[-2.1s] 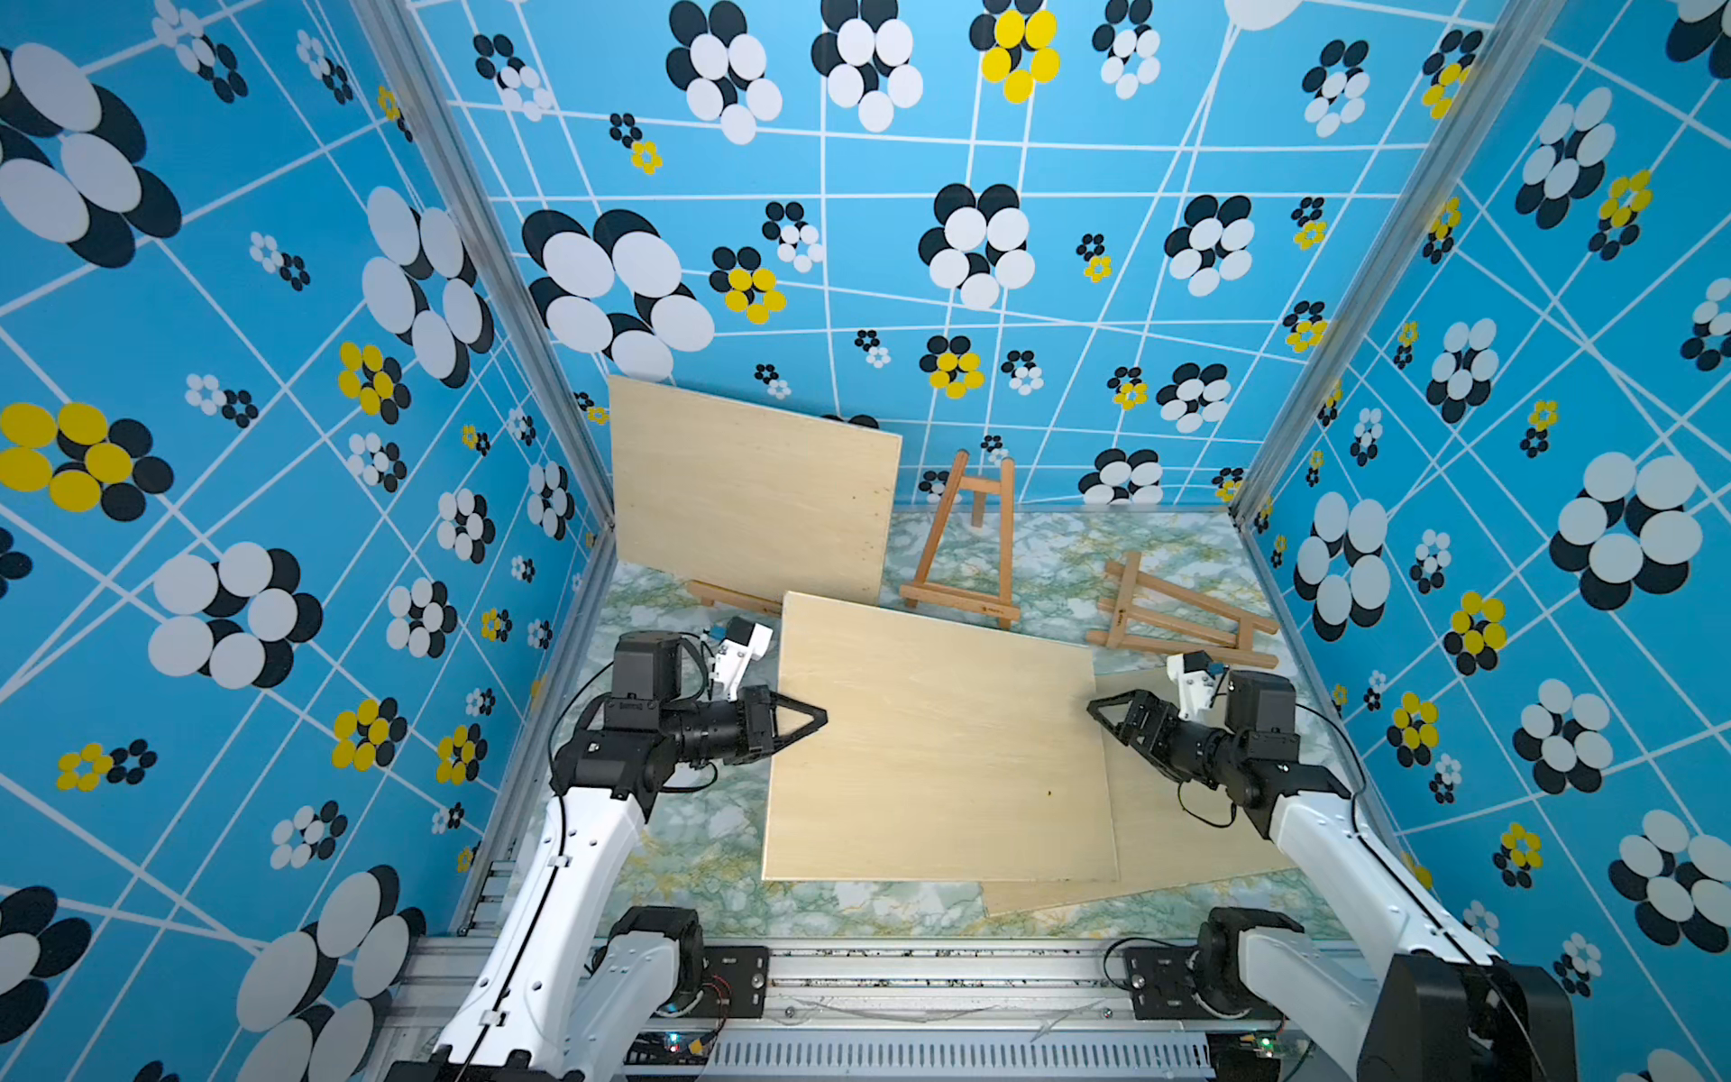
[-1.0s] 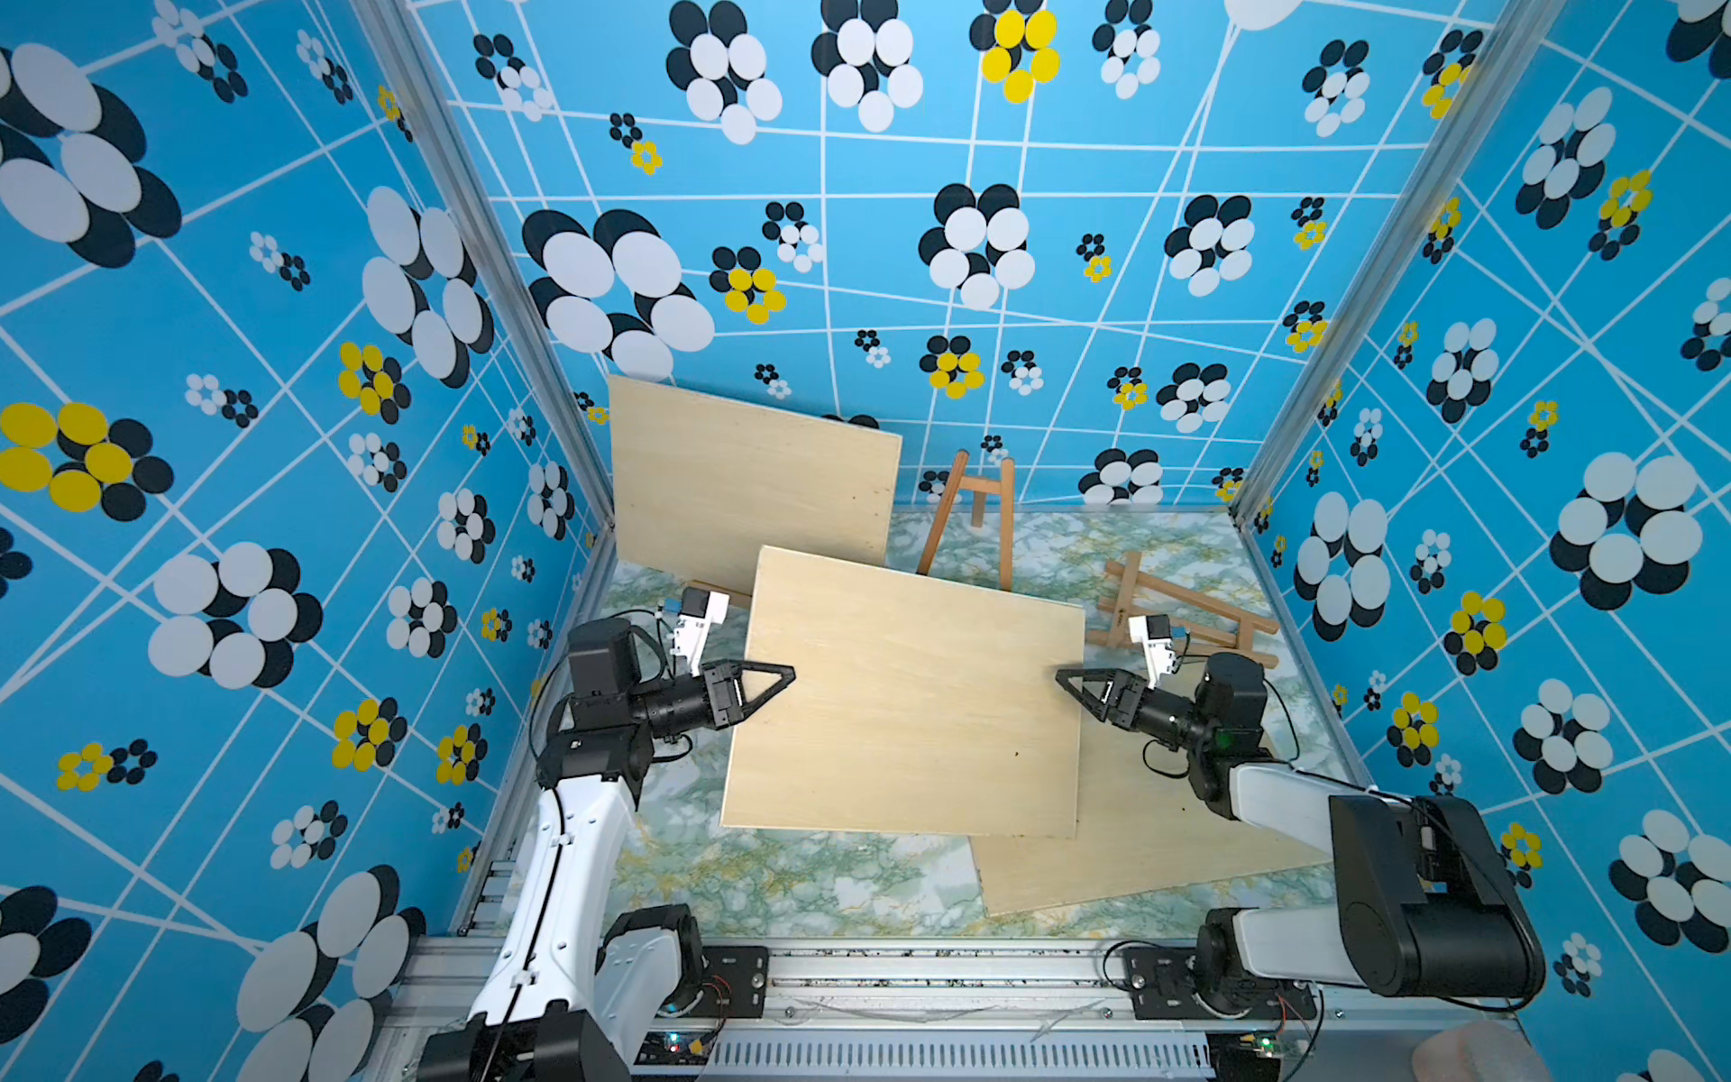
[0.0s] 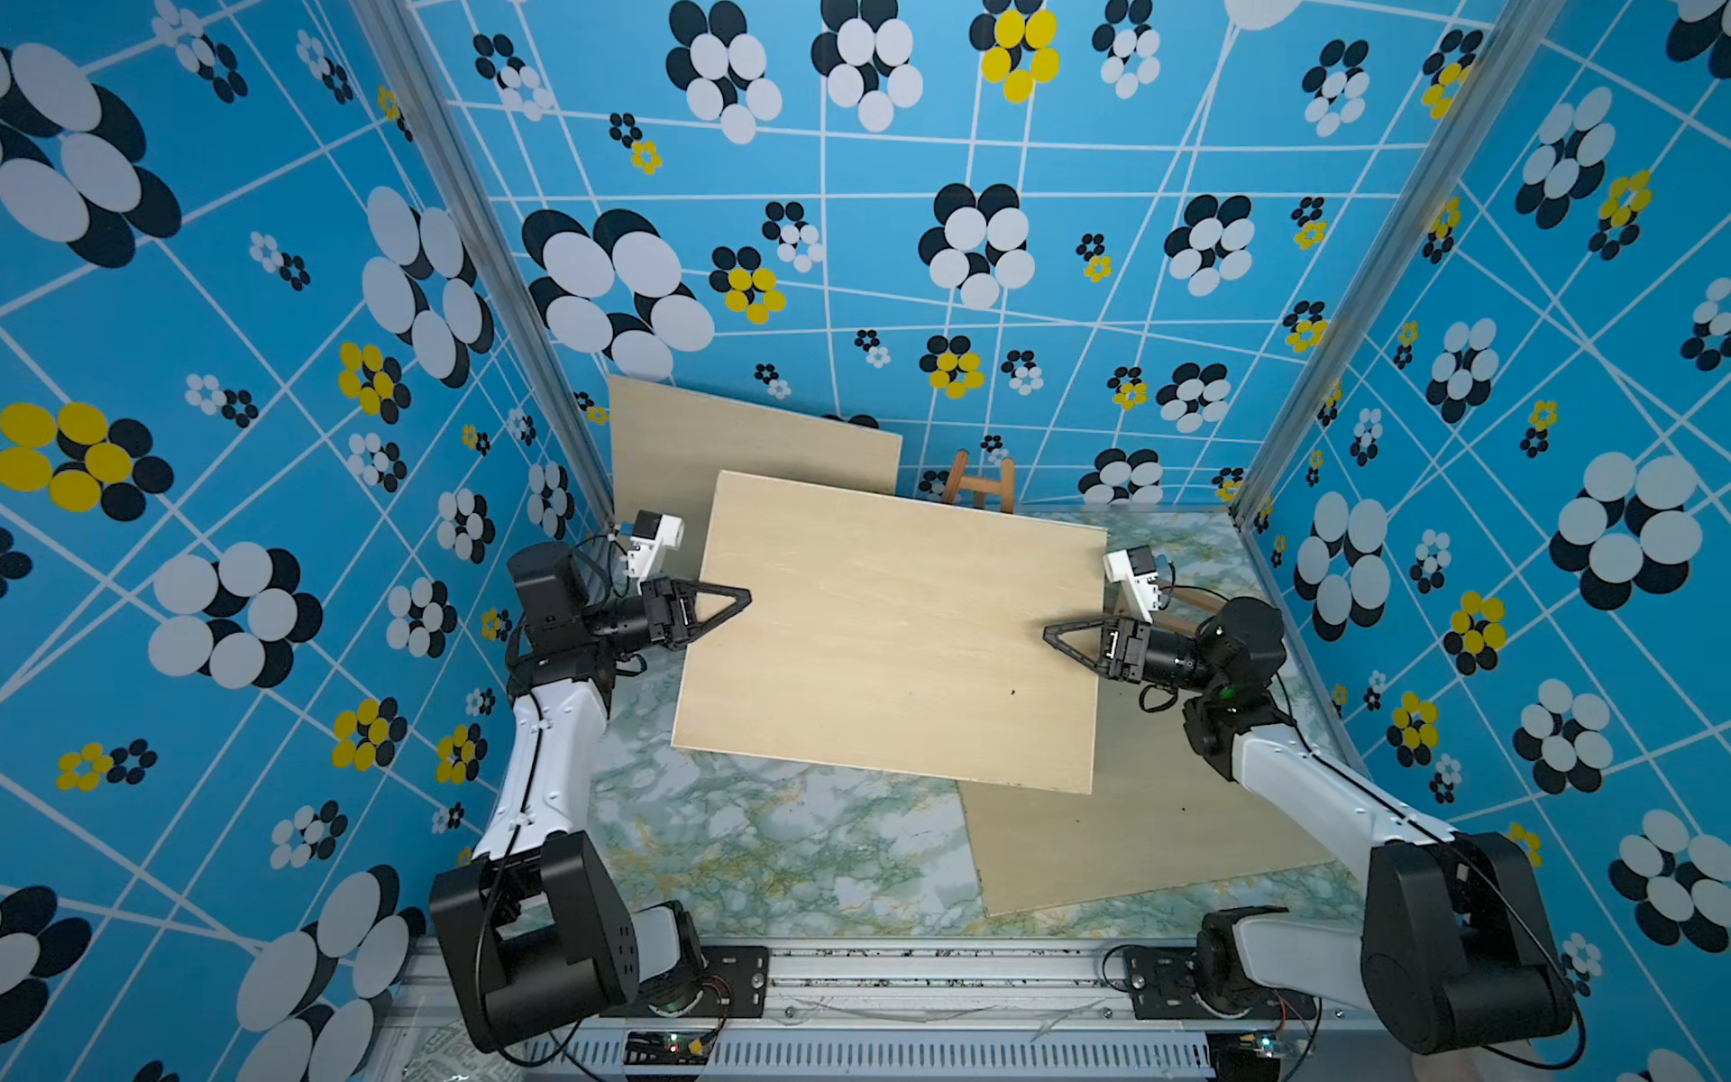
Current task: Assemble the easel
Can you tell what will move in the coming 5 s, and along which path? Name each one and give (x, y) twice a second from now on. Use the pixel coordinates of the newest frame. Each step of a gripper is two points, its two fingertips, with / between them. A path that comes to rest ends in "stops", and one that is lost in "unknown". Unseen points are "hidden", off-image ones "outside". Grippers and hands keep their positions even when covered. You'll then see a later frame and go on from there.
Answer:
plywood board: (895, 633) (893, 606) (890, 582) (887, 558) (884, 542) (896, 536) (937, 496) (962, 471) (957, 481) (908, 539) (904, 550)
robot's left gripper: (749, 605)/(749, 604) (739, 582)/(739, 580) (732, 563)/(731, 561) (727, 549)/(726, 547) (727, 541)/(726, 540) (735, 536)/(735, 533) (787, 454)/(787, 452) (812, 416)/(812, 414) (803, 450)/(803, 447) (752, 524)/(753, 522) (746, 542)/(746, 539)
robot's right gripper: (1044, 633)/(1037, 632) (1041, 667)/(1033, 663) (1051, 634)/(1045, 635) (1058, 579)/(1048, 586) (1050, 582)/(1049, 583) (1050, 596)/(1048, 597) (1096, 581)/(1095, 581) (1106, 559)/(1105, 559) (1099, 559)/(1098, 559) (1062, 608)/(1056, 608) (1062, 609)/(1054, 610)

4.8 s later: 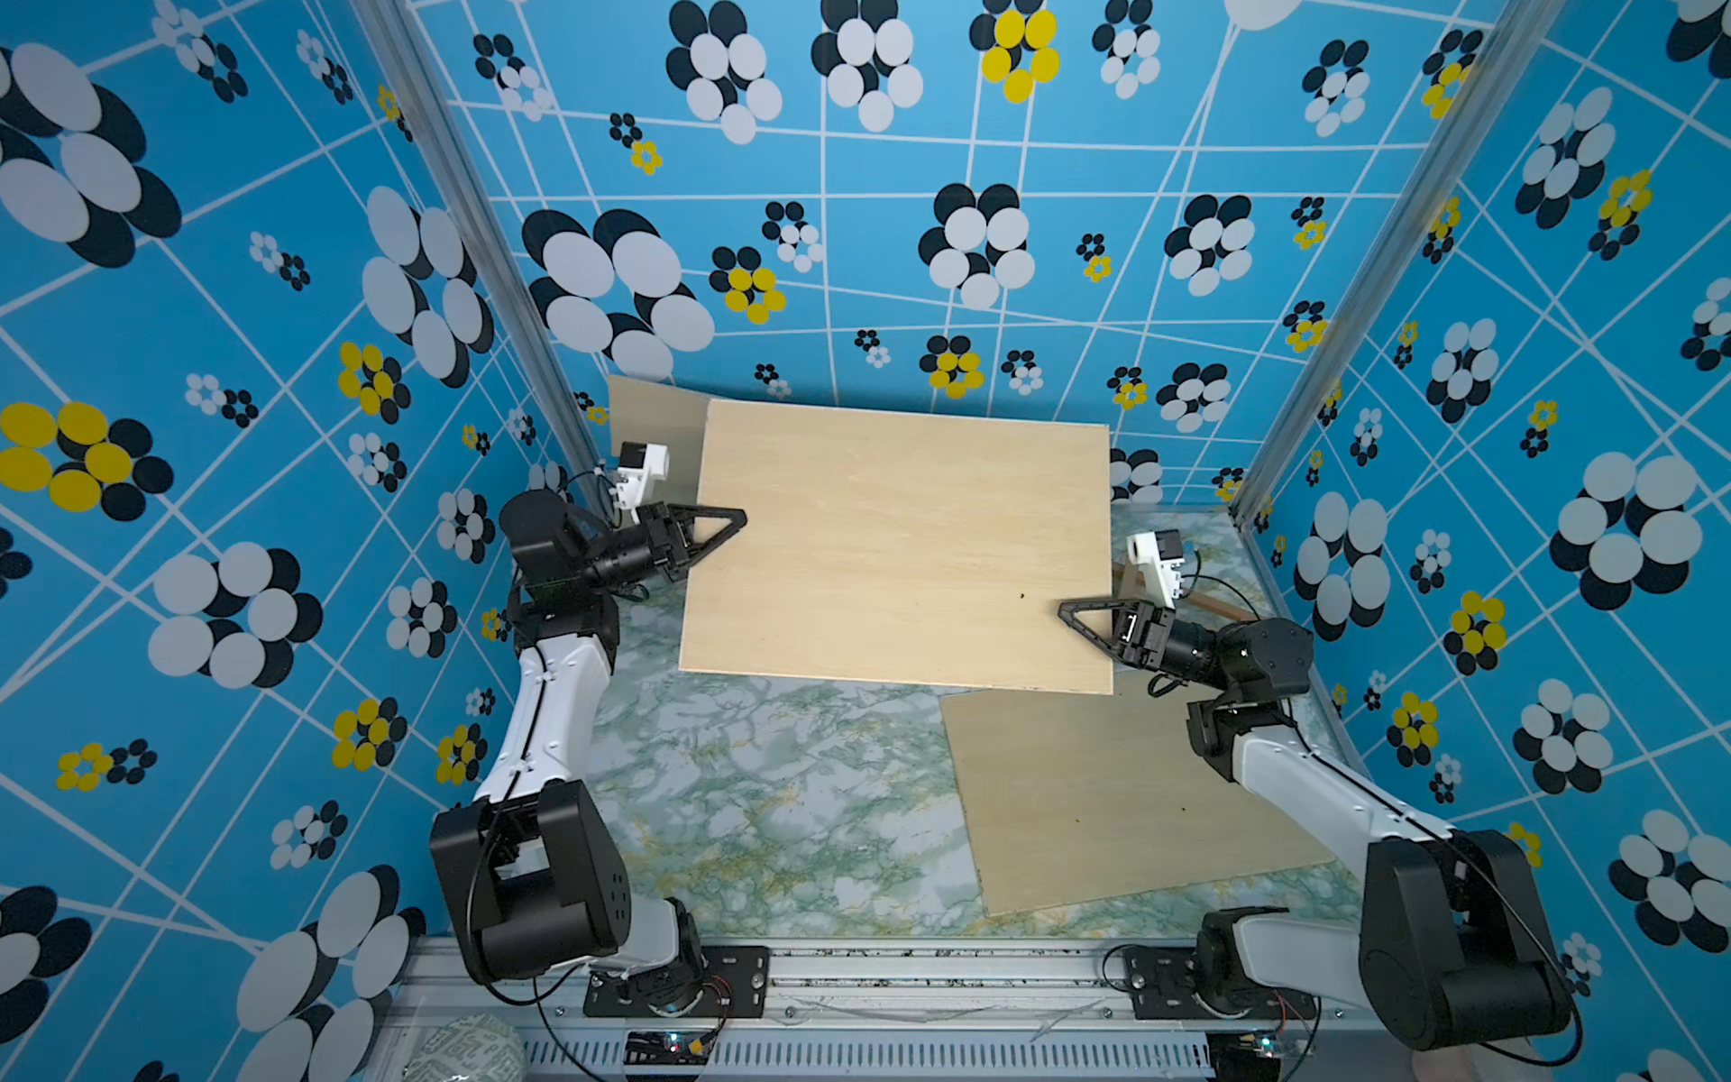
plywood board: (901, 546) (907, 553) (926, 543) (944, 536) (957, 520) (1021, 465) (1060, 417) (1079, 402) (1112, 405) (1094, 462) (1077, 487)
robot's left gripper: (745, 532)/(745, 530) (750, 548)/(750, 546) (768, 531)/(768, 529) (788, 514)/(790, 509) (793, 485)/(802, 464) (776, 479)/(783, 456) (759, 506)/(765, 482) (759, 521)/(766, 497) stops
robot's right gripper: (1060, 608)/(1052, 608) (1072, 604)/(1065, 605) (1082, 595)/(1080, 596) (1091, 600)/(1089, 601) (1101, 587)/(1099, 588) (1139, 547)/(1137, 548) (1174, 494)/(1172, 496) (1176, 487)/(1175, 489) (1207, 488)/(1206, 490) (1181, 536)/(1181, 537) (1164, 555)/(1164, 556)

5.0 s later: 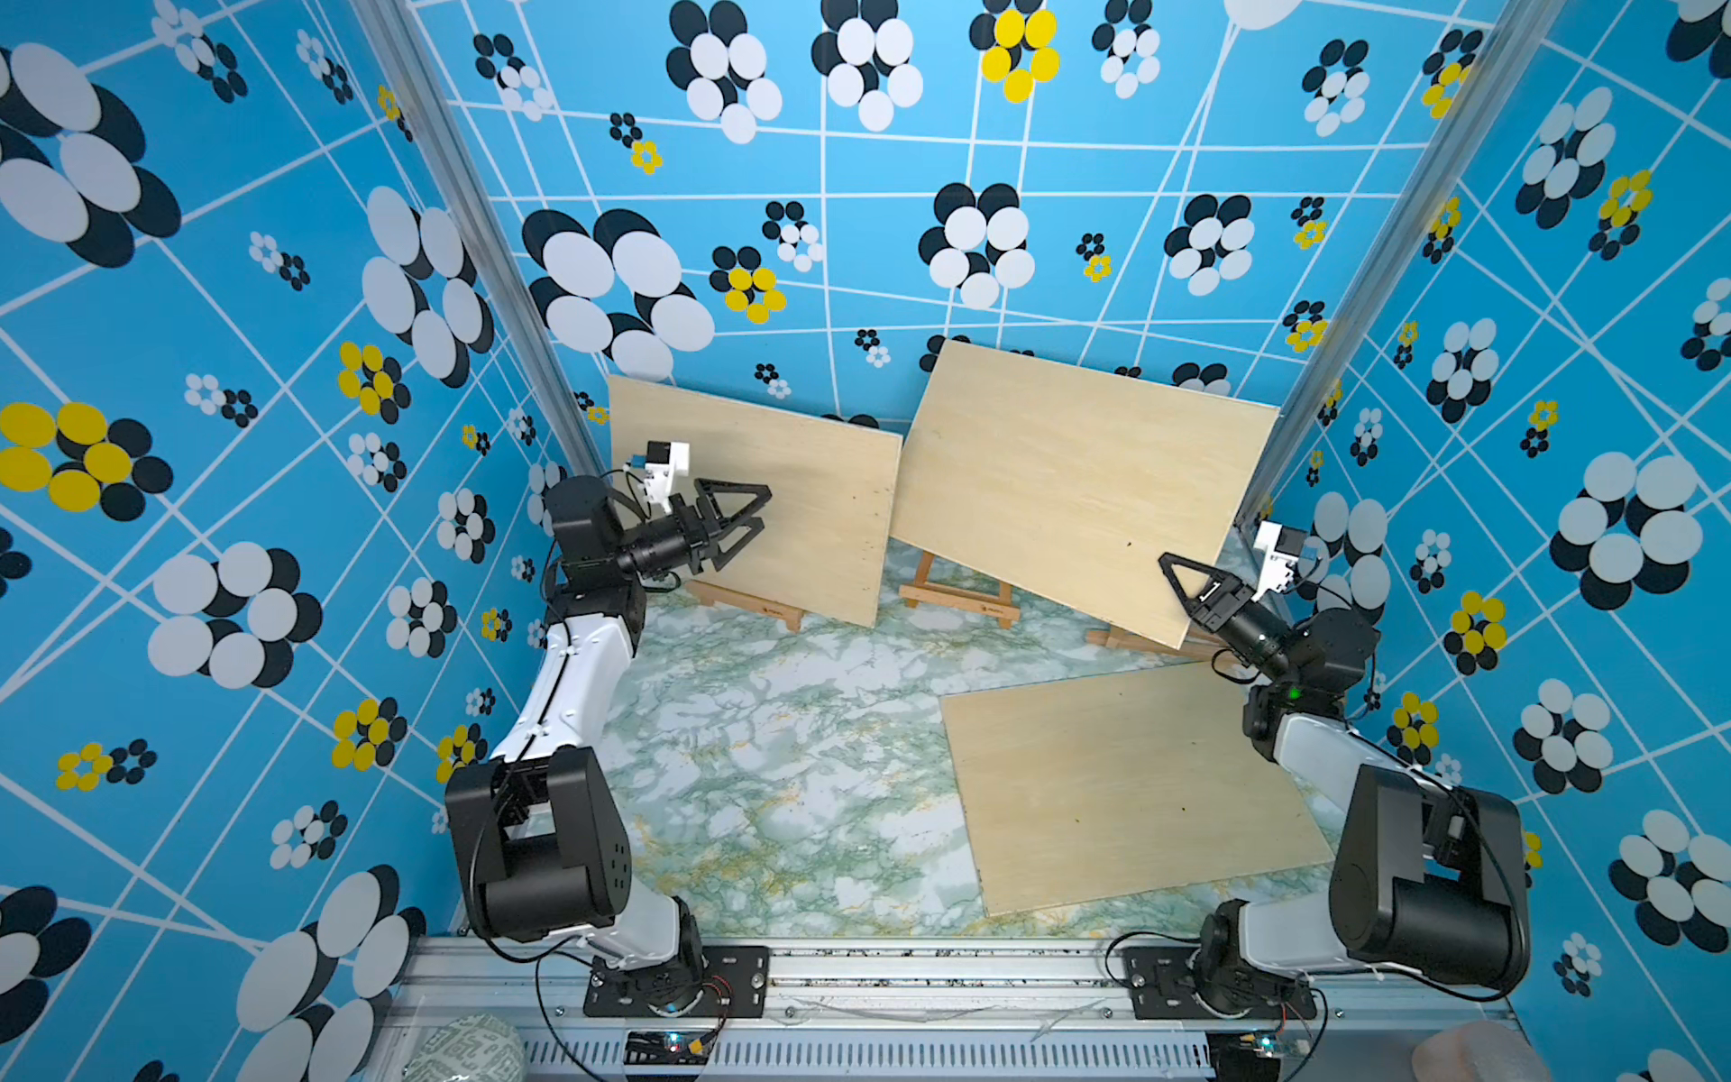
plywood board: (1077, 487) (1055, 509) (1049, 511) (1031, 508) (1021, 509) (1031, 516) stops
robot's left gripper: (760, 525)/(766, 502) (763, 530)/(768, 507) (763, 527)/(766, 504) (763, 523)/(765, 499) (763, 519)/(759, 492) (764, 520)/(759, 491) (764, 520)/(759, 491) (764, 522)/(760, 494) (775, 532)/(783, 511) (790, 560)/(808, 544) (784, 573)/(807, 561)
robot's right gripper: (1164, 555)/(1164, 556) (1145, 571)/(1146, 571) (1140, 574)/(1141, 574) (1128, 565)/(1129, 564) (1108, 567)/(1110, 565) (1110, 583)/(1116, 577) (1107, 582)/(1130, 561) (1130, 573)/(1169, 556) (1197, 557)/(1242, 576) (1173, 599)/(1197, 654) (1157, 602)/(1185, 660)

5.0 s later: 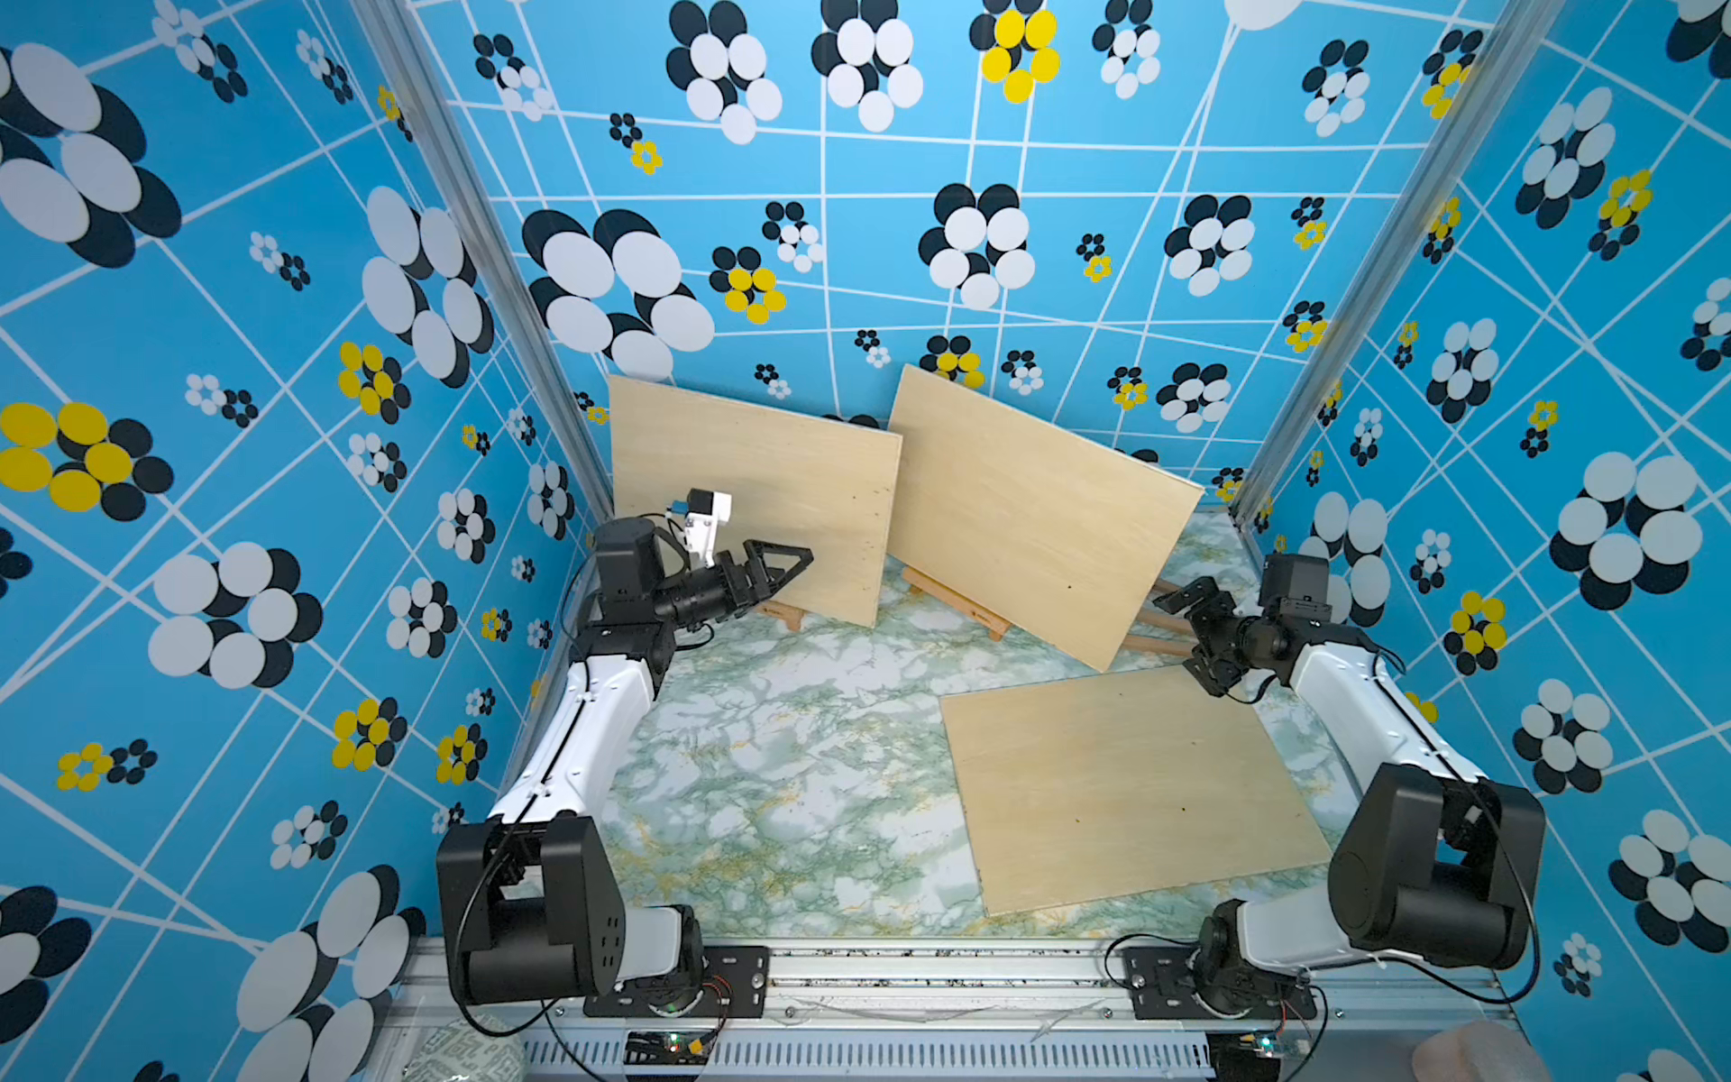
small wooden easel: (1179, 617) (1179, 617) (1179, 617) (1179, 617) (1194, 630) (1236, 618) (1271, 644) (1274, 639) (1231, 656) (1177, 682) (1143, 721)
robot's left gripper: (784, 573)/(807, 561) (772, 578)/(797, 564) (763, 579)/(788, 564) (743, 583)/(767, 563) (742, 581)/(764, 560) (743, 579)/(766, 559) (754, 573)/(779, 557) (777, 579)/(804, 564) (801, 585)/(831, 579) (810, 599)/(845, 599) (812, 623)/(850, 620)
robot's right gripper: (1157, 602)/(1185, 660) (1161, 596)/(1192, 642) (1130, 571)/(1163, 608) (1122, 580)/(1157, 607) (1142, 601)/(1152, 607) (1201, 592)/(1211, 599) (1229, 585)/(1237, 594) (1264, 586)/(1271, 596) (1261, 597)/(1268, 607) (1131, 648)/(1140, 654) (1089, 701)/(1102, 705)

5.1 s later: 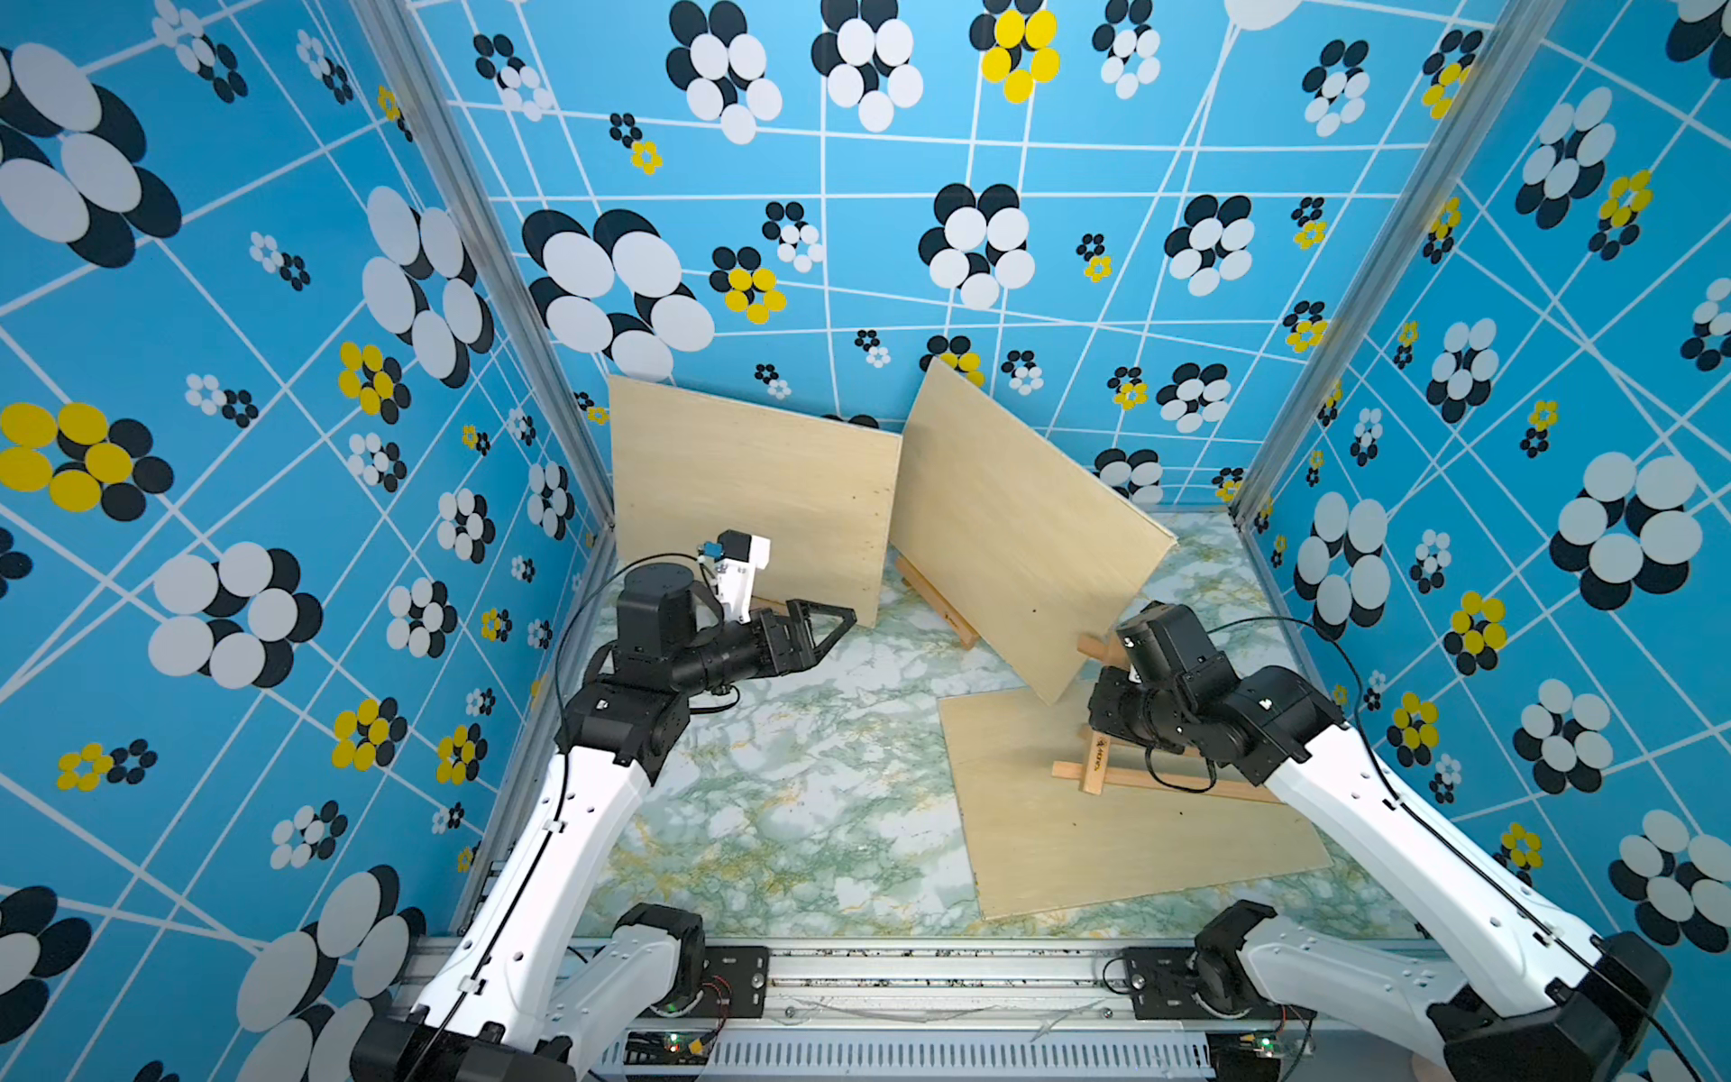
small wooden easel: (1147, 728) (1096, 751) (1016, 785) (958, 798) (935, 800) (927, 788) (920, 767) (914, 747) (862, 690) (856, 674) (869, 656)
robot's left gripper: (812, 624)/(851, 621) (823, 628)/(862, 626) (805, 646)/(850, 637) (785, 706)/(830, 688) (803, 743)/(845, 727) (856, 792)/(897, 794) (883, 793)/(898, 794) (843, 734)/(857, 734) (785, 680)/(799, 677) stops
robot's right gripper: (1093, 703)/(1106, 707) (1091, 731)/(1104, 736) (964, 787)/(977, 788) (879, 786)/(891, 786) (904, 786)/(942, 790) (980, 786)/(1019, 802) (1011, 779)/(1051, 798) (1017, 734)/(1068, 761) (967, 694)/(1013, 711) (915, 696)/(941, 711) (904, 679)/(909, 682)

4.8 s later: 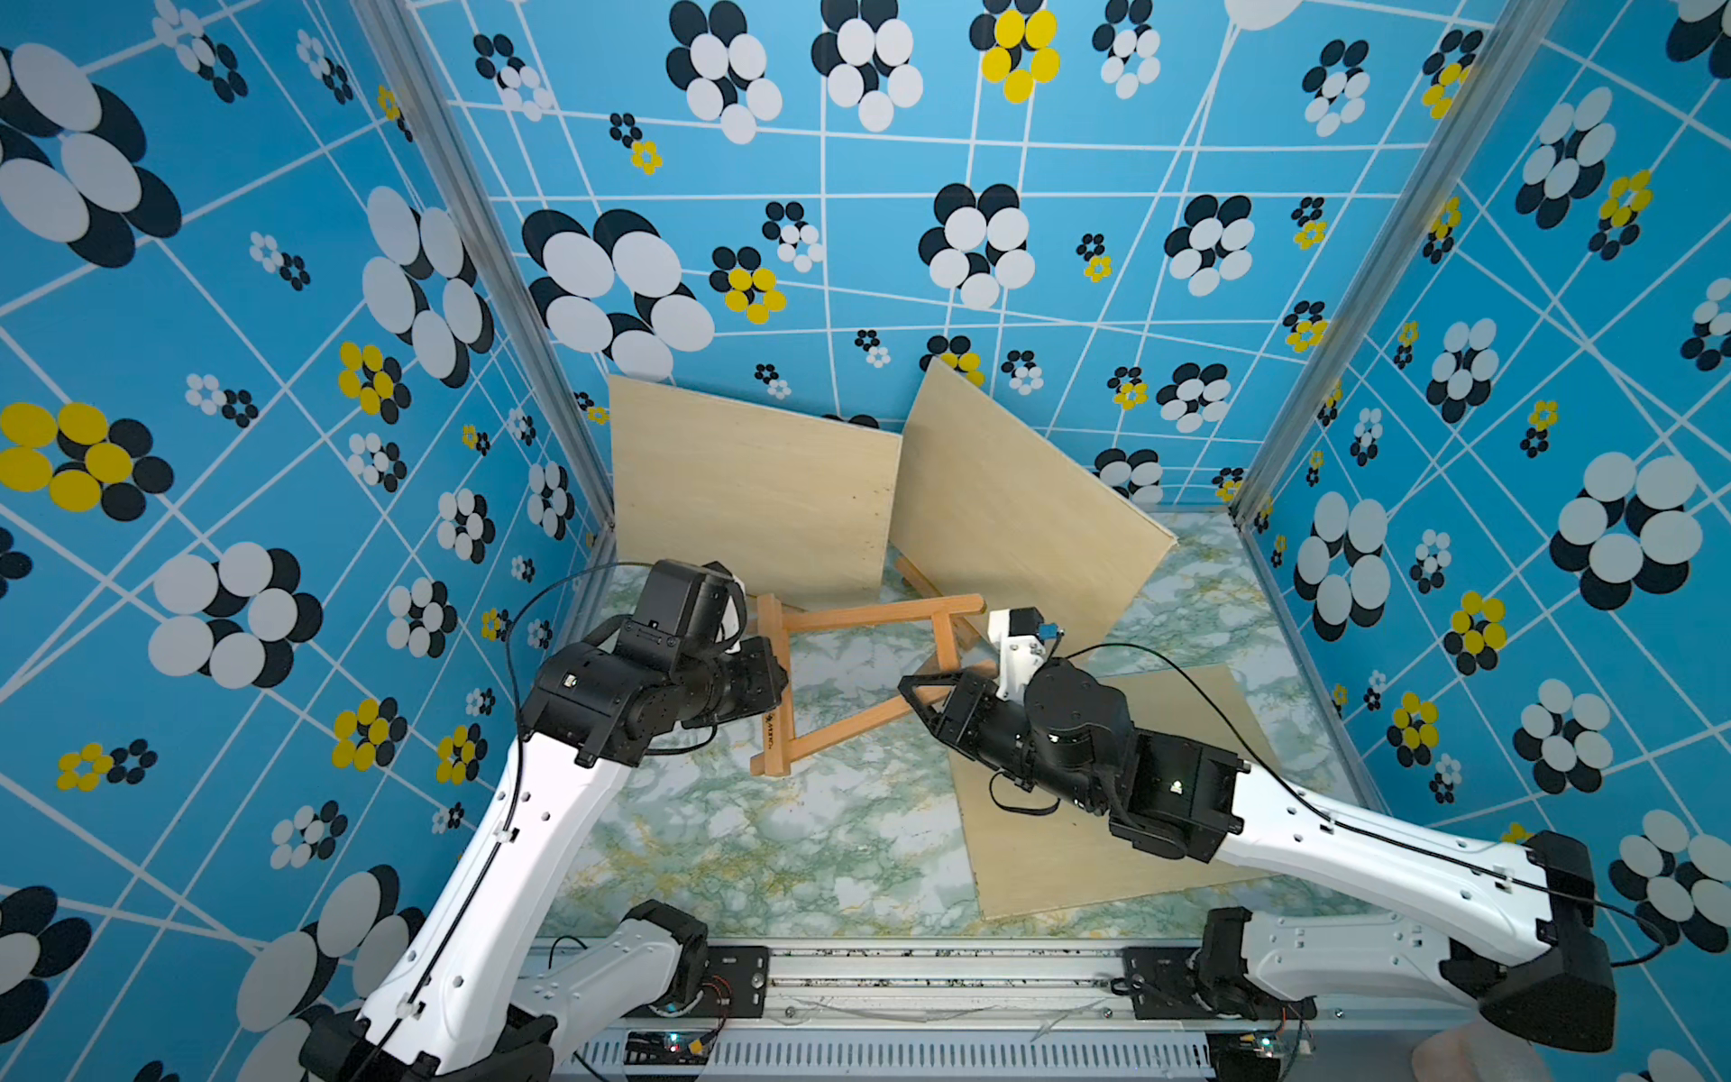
small wooden easel: (855, 674) (891, 629) (982, 496) (1111, 377) (1189, 376) (1245, 438) (1274, 520) (1229, 568) (1206, 549) (1212, 551) (1231, 565)
robot's left gripper: (775, 680)/(789, 676) (771, 669)/(802, 660) (756, 666)/(790, 655) (769, 698)/(802, 687) (773, 732)/(805, 721) (782, 747)/(812, 736) (792, 738)/(823, 728) (796, 744)/(827, 735) (801, 737)/(831, 728) (807, 735)/(838, 726) (833, 722)/(864, 715)
robot's right gripper: (903, 682)/(915, 691) (920, 672)/(926, 675) (1029, 507)/(1035, 511) (1141, 396)/(1147, 402) (1196, 379)/(1203, 386) (1241, 447)/(1249, 454) (1302, 546)/(1309, 554) (1244, 570)/(1250, 577) (1198, 545)/(1204, 550) (1186, 546)/(1192, 550) (1239, 563)/(1247, 567)

